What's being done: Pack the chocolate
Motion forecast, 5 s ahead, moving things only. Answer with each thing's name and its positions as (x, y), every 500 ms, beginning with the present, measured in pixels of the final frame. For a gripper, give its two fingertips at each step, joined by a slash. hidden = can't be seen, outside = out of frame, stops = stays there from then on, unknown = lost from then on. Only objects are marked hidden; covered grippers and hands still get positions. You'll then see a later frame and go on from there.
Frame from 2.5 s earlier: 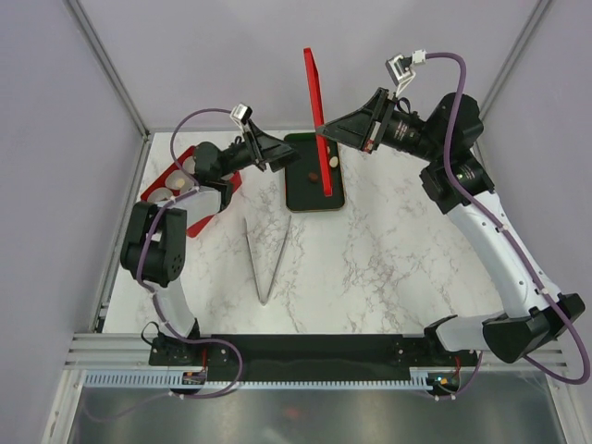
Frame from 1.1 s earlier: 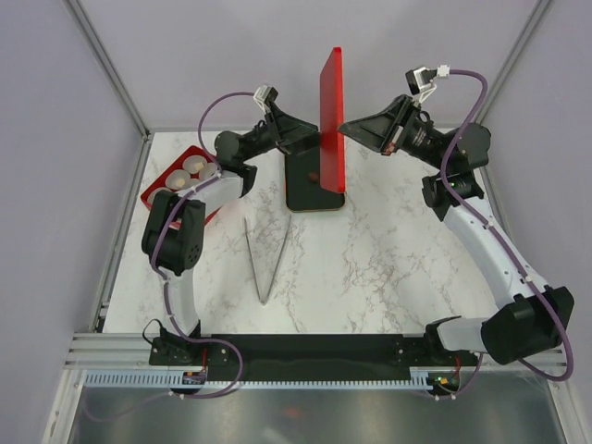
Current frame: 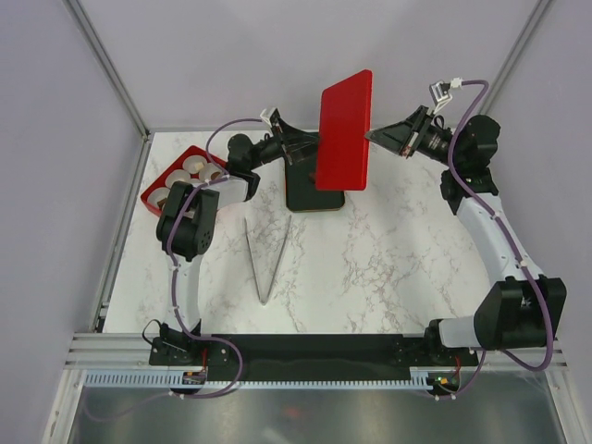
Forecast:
red box lid: (343, 134) (347, 125) (364, 114) (367, 104) (356, 96) (359, 111) (359, 123) (360, 135) (355, 145) (329, 144) (277, 135)
robot's left gripper: (324, 146)/(321, 137) (331, 145)/(326, 132) (340, 141)/(333, 128) (347, 141)/(339, 128) (353, 142)/(345, 129) (360, 140)/(351, 126) (357, 138)/(350, 125) (348, 134)/(343, 126) (342, 157)/(340, 147) (284, 163)/(279, 150) (233, 180)/(229, 169)
robot's right gripper: (367, 136)/(367, 136) (368, 122)/(368, 122) (369, 108)/(369, 108) (367, 102)/(367, 102) (358, 95)/(358, 95) (364, 106)/(364, 106) (401, 108)/(401, 108) (397, 129)/(397, 130) (373, 156)/(374, 157) (367, 143)/(367, 145) (287, 143)/(288, 145)

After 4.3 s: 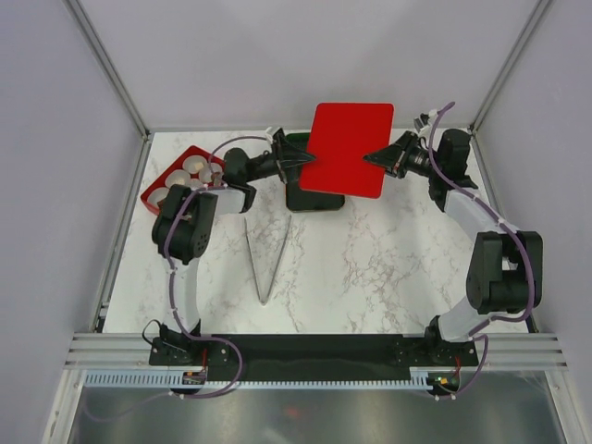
red box lid: (347, 150) (293, 133) (254, 135) (234, 136) (227, 146) (225, 154) (223, 162) (211, 166) (196, 175) (193, 181) (192, 182)
robot's left gripper: (318, 169)/(315, 157) (251, 180)/(245, 167) (215, 177)/(219, 163) (211, 183)/(217, 169) (206, 176)/(207, 173) (204, 182)/(204, 181) (205, 189)/(206, 188) (169, 196)/(173, 184) (148, 213)/(154, 194) (149, 214)/(155, 197) (154, 213)/(159, 197)
robot's right gripper: (366, 158)/(367, 160) (312, 138)/(313, 140) (262, 138)/(263, 140) (247, 141)/(247, 143) (241, 156)/(241, 158) (248, 159)/(249, 164) (270, 141)/(271, 145) (254, 139)/(254, 141) (224, 157)/(224, 159) stops

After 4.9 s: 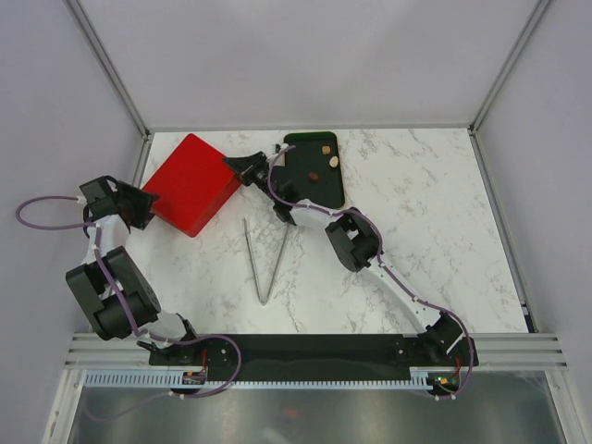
robot's left gripper: (152, 213)/(158, 197) (159, 217)/(164, 202) (161, 217)/(166, 202) stops
robot's right gripper: (224, 160)/(224, 162) (223, 160)/(225, 164) (226, 155)/(230, 162) (239, 147)/(247, 154) (241, 158)/(250, 161) (253, 175)/(253, 175) (244, 194)/(244, 194) (238, 187)/(238, 187) (235, 185)/(235, 185) (231, 180)/(231, 180) (231, 181)/(231, 181)

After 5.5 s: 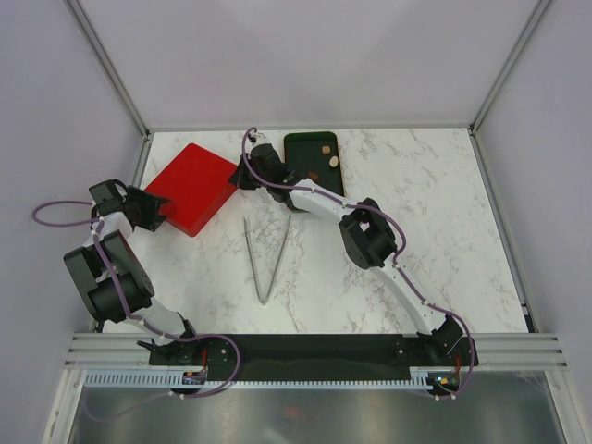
robot's left gripper: (165, 215)/(169, 200) (165, 215)/(170, 200) (161, 215)/(167, 200) (167, 210)/(176, 196) (170, 210)/(179, 196) (171, 198)/(179, 185) (173, 191)/(182, 179) (174, 190)/(183, 178) (164, 187)/(174, 175) (152, 186)/(163, 174) (162, 180)/(174, 169)
robot's right gripper: (231, 181)/(231, 181) (230, 179)/(230, 179) (230, 179)/(230, 179) (232, 182)/(232, 182) (237, 182)/(237, 182) (241, 175)/(241, 175) (236, 170)/(237, 170) (231, 170)/(232, 170) (232, 170)/(233, 170) stops

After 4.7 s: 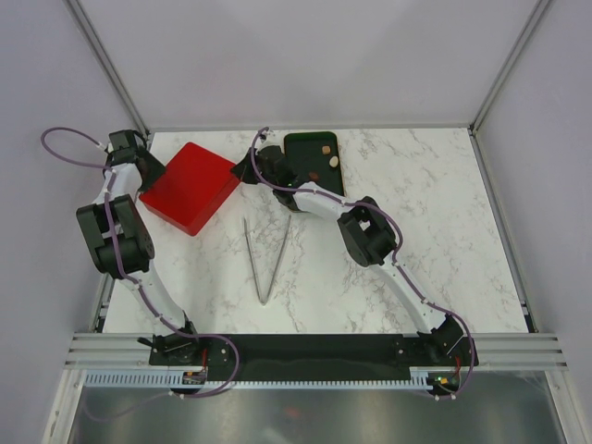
robot's left gripper: (153, 186)/(164, 174) (202, 163)/(215, 154) (209, 152)/(220, 145) (212, 155)/(223, 147) (214, 158)/(224, 150) (215, 158)/(224, 151) (210, 167)/(221, 160) (171, 192)/(182, 183) (164, 198)/(175, 188) stops
robot's right gripper: (235, 171)/(235, 171) (237, 172)/(238, 172) (265, 181)/(266, 181) (257, 166)/(260, 166) (247, 169)/(250, 170) (236, 180)/(238, 180) (237, 180)/(244, 180) (237, 174)/(245, 175) (222, 165)/(233, 167) stops

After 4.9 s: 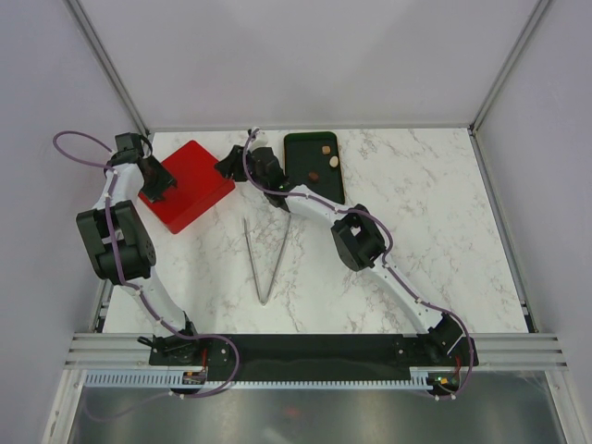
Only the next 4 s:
robot's left gripper: (166, 197)/(176, 188) (166, 197)/(176, 187) (172, 193)/(182, 183) (174, 182)/(183, 173) (167, 161)/(174, 154) (166, 169)/(174, 162) (168, 201)/(178, 193) (192, 180)/(205, 172) (226, 195)/(247, 199)
robot's right gripper: (217, 167)/(229, 167) (226, 171)/(239, 170) (228, 172)/(232, 173) (229, 173)/(232, 173) (227, 174)/(231, 174) (229, 173)/(241, 174) (255, 155)/(272, 156) (292, 164)/(320, 163) (349, 187)/(382, 190)

